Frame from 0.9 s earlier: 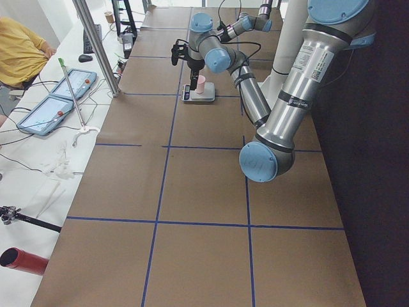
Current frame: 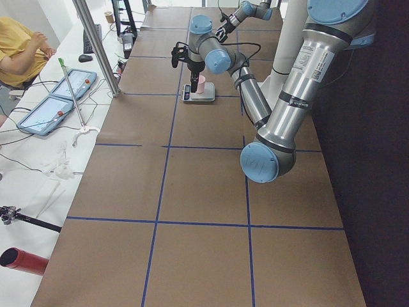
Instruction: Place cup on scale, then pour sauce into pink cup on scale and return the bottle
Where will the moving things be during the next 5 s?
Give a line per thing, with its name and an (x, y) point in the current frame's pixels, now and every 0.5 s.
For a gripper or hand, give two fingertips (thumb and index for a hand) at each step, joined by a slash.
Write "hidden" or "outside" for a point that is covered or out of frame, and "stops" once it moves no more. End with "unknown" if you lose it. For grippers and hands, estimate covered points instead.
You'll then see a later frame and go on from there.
hand on the left: (45, 38)/(47, 40) (48, 42)/(51, 46) (51, 47)/(54, 51) (51, 47)/(55, 51) (50, 46)/(54, 51) (48, 43)/(50, 47) (45, 39)/(47, 43) (26, 27)/(27, 28) (8, 15)/(7, 12) (16, 19)/(17, 18) (14, 19)/(15, 18)
robot's left gripper: (193, 92)/(195, 77) (192, 95)/(193, 80) (187, 103)/(190, 89) (171, 126)/(178, 112) (147, 158)/(158, 141) (150, 166)/(160, 147) (161, 186)/(169, 166) (170, 216)/(177, 192) (178, 233)/(184, 209) (177, 234)/(182, 210) (186, 241)/(193, 216)
robot's right gripper: (217, 46)/(215, 39) (211, 38)/(209, 31) (203, 24)/(201, 18) (192, 10)/(189, 3) (197, 7)/(196, 0) (199, 7)/(197, 2) (202, 8)/(202, 2) (209, 6)/(209, 1) (210, 4)/outside (211, 11)/(211, 7) (212, 14)/(210, 10)

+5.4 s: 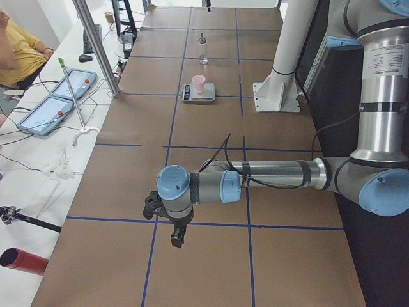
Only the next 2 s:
robot's left gripper: (181, 241)/(188, 216) (179, 235)/(184, 211) (178, 231)/(183, 207) stops

